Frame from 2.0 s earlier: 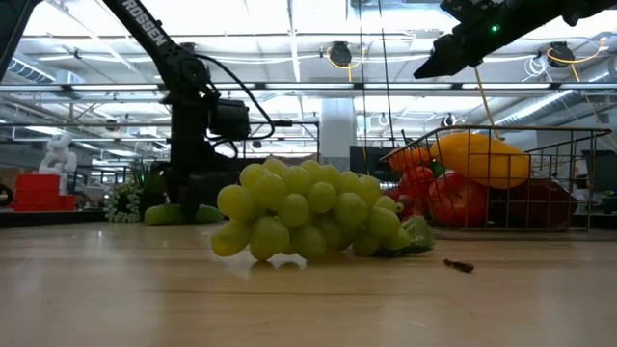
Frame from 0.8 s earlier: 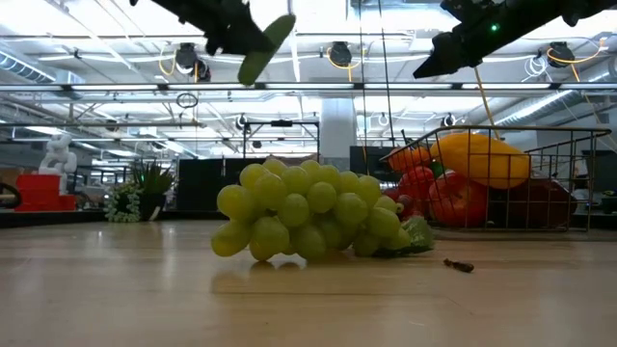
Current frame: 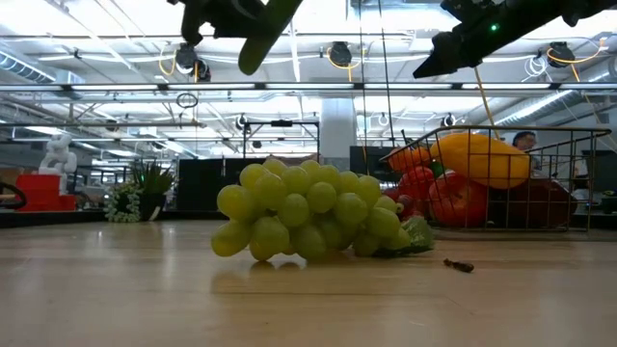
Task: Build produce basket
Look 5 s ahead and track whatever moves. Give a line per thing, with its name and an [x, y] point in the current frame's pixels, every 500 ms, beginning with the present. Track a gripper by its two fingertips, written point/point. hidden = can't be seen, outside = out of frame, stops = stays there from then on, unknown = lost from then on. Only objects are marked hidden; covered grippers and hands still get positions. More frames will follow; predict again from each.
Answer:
green cucumber: [270, 27] [267, 22] [266, 18] [265, 13] [271, 15] [279, 18] [286, 21] [303, 38] [320, 41] [323, 46] [330, 45]
robot's left gripper: [281, 25]/[275, 34] [278, 22]/[271, 34] [279, 17]/[273, 27] [279, 17]/[282, 8] [278, 19]/outside [278, 17]/[283, 5] [291, 22]/[297, 13] [306, 42]/[311, 36] [326, 42]/[330, 37] [328, 49]/[333, 44] [298, 65]/[311, 62]
robot's right gripper: [415, 76]/[425, 72] [415, 77]/[425, 74] [415, 76]/[425, 73] [407, 62]/[417, 60] [393, 13]/[401, 16] [360, 12]/[366, 21] [339, 20]/[343, 32] [337, 10]/[337, 24] outside/[336, 14] [335, 3]/[335, 12] [342, 13]/[343, 23]

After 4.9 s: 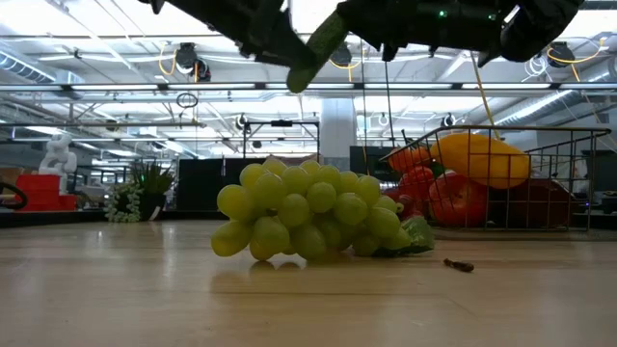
green cucumber: [322, 46] [364, 40] [454, 71] [536, 89] [526, 114] [513, 147] [523, 153] [533, 158] stops
robot's left gripper: [306, 62]/[319, 57] [278, 77]/[292, 77] [273, 86]/[286, 88] [272, 87]/[286, 88] [272, 87]/[286, 87] [277, 83]/[289, 82] [277, 82]/[289, 82] [275, 86]/[281, 92] [273, 91]/[275, 107] [276, 137]/[273, 152] [270, 192]/[263, 207]
robot's right gripper: [338, 7]/[339, 18] [372, 8]/[373, 20] [440, 43]/[443, 53] [496, 66]/[501, 72] [486, 96]/[492, 98] [475, 118]/[483, 116] [460, 112]/[471, 107] [421, 82]/[433, 84] [386, 64]/[394, 66] [409, 45]/[416, 48] [409, 39]/[416, 42]

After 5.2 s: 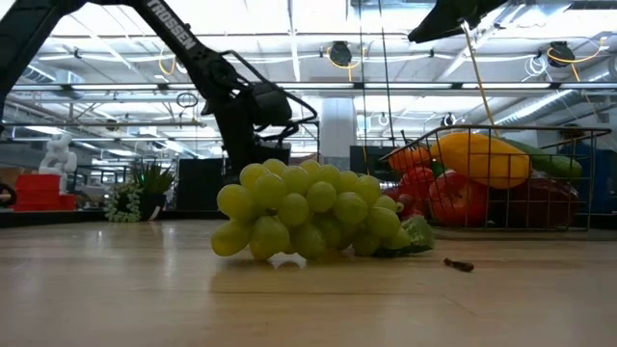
yellow banana: hidden hidden hidden hidden [304, 58] [301, 25] [302, 24] [304, 18] [306, 11] [305, 7] [299, 7]
robot's left gripper: [267, 203]/[261, 218] [264, 211]/[259, 222] [271, 208]/[269, 215] [280, 164]/[280, 171] [281, 72]/[284, 75] [282, 43]/[282, 49] [289, 30]/[285, 42] [294, 16]/[290, 31] [295, 11]/[291, 27] [292, 17]/[293, 26] [289, 23]/[296, 20]

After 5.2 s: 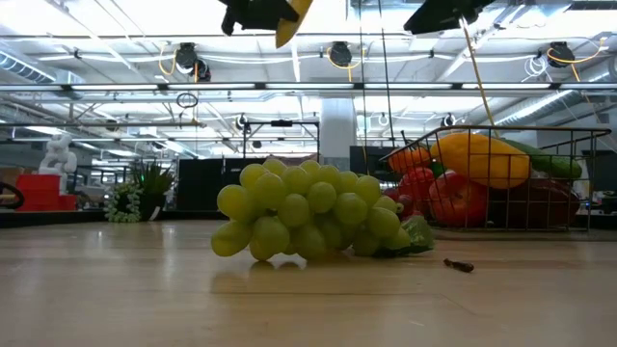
yellow banana: [297, 7] [297, 3] [297, 1] [298, 1] [318, 5] [319, 6] [357, 19] [394, 33] [432, 46] [455, 94] [475, 134]
robot's left gripper: [288, 26]/[297, 19] [292, 24]/[301, 7] [295, 15]/outside [296, 10]/outside [313, 21]/[321, 8] [314, 21]/[322, 9] [289, 9]/outside [259, 51]/[273, 44] [256, 57]/[269, 54] [256, 56]/[268, 54] [263, 46]/[273, 47]
robot's right gripper: [405, 29]/[412, 34] [400, 17]/[407, 25] [397, 8]/[404, 15] outside outside outside outside/[331, 2] [352, 50]/[358, 59] [424, 66]/[432, 74] [466, 114]/[477, 118] [463, 130]/[479, 135]

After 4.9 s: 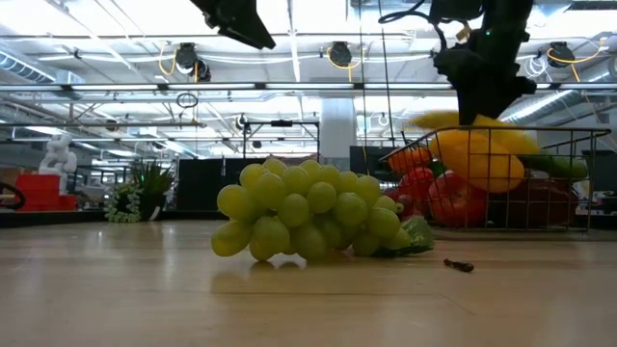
yellow banana: [474, 132] [478, 140] [481, 140] stops
robot's left gripper: [262, 47]/[273, 47] [261, 49]/[273, 50] [266, 48]/[276, 47] [267, 50]/[272, 39] [275, 48]/[273, 33] [269, 54]/[271, 41] [270, 56]/[274, 39] [282, 45]/[288, 25] stops
robot's right gripper: [463, 130]/[477, 134] [450, 114]/[469, 121] [417, 98]/[429, 106] [374, 78]/[382, 85] [384, 69]/[379, 83] [414, 70]/[398, 89] [420, 157]/[398, 169] [406, 195]/[392, 198] [399, 202]/[391, 203] [397, 201]/[392, 201] [389, 208]/[382, 208]

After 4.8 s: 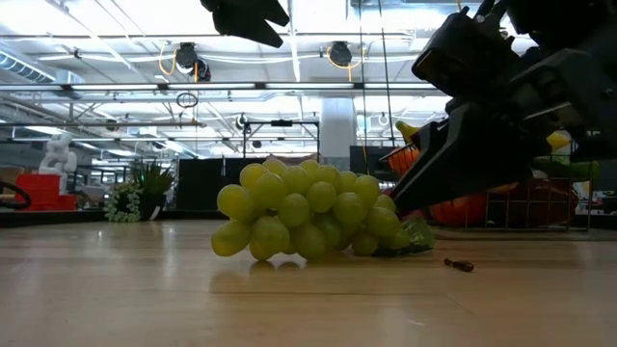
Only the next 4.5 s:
bunch of green grapes: [314, 210] [308, 211] [323, 189] [360, 114] [379, 22] hidden hidden [440, 1] [428, 2] [424, 2]
robot's left gripper: [282, 44]/[288, 23] [282, 42]/[288, 21] [282, 42]/[288, 21] [283, 40]/[289, 18] [284, 37]/[290, 14] [284, 37]/[290, 14] [285, 35]/[291, 10] [282, 18]/outside [276, 3]/outside outside
robot's right gripper: [396, 198]/[389, 199] [381, 210]/[377, 210] [374, 166]/[374, 166] [383, 58]/[383, 58] outside outside outside outside outside outside

